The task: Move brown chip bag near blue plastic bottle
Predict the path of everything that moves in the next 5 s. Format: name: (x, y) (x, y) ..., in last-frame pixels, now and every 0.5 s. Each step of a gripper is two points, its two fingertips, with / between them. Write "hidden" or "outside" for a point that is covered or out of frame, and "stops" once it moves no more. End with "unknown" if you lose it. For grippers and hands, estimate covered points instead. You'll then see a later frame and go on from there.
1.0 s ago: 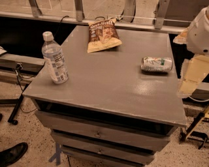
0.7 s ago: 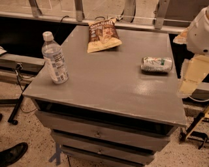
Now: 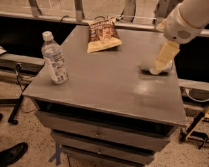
brown chip bag: (103, 36) (103, 36) (103, 36) (103, 36) (103, 36) (103, 34) (101, 35) (98, 37) (96, 39) (98, 43) (103, 47)
robot gripper with yellow fingers: (154, 72)/(157, 28) (136, 61)/(143, 26) (117, 49)/(129, 24) (109, 49)/(121, 26) (105, 48)/(117, 27) (104, 42)/(114, 28) (103, 40)/(111, 30) (102, 40)/(107, 32) (100, 40)/(103, 35) (104, 44)/(105, 39) (112, 47)/(112, 42)

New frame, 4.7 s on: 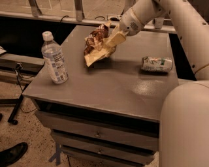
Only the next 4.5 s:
brown chip bag: (100, 45) (104, 48) (104, 52) (100, 56) (97, 58) (93, 60) (89, 62) stops
robot gripper with yellow fingers: (106, 45)/(107, 40) (114, 48)/(114, 43) (114, 52)/(114, 47) (110, 57)/(110, 52) (106, 61)/(106, 56) (101, 63)/(102, 58) (97, 66)/(97, 61) (96, 73)/(95, 60) (104, 76)/(100, 53) (118, 74)/(113, 43)

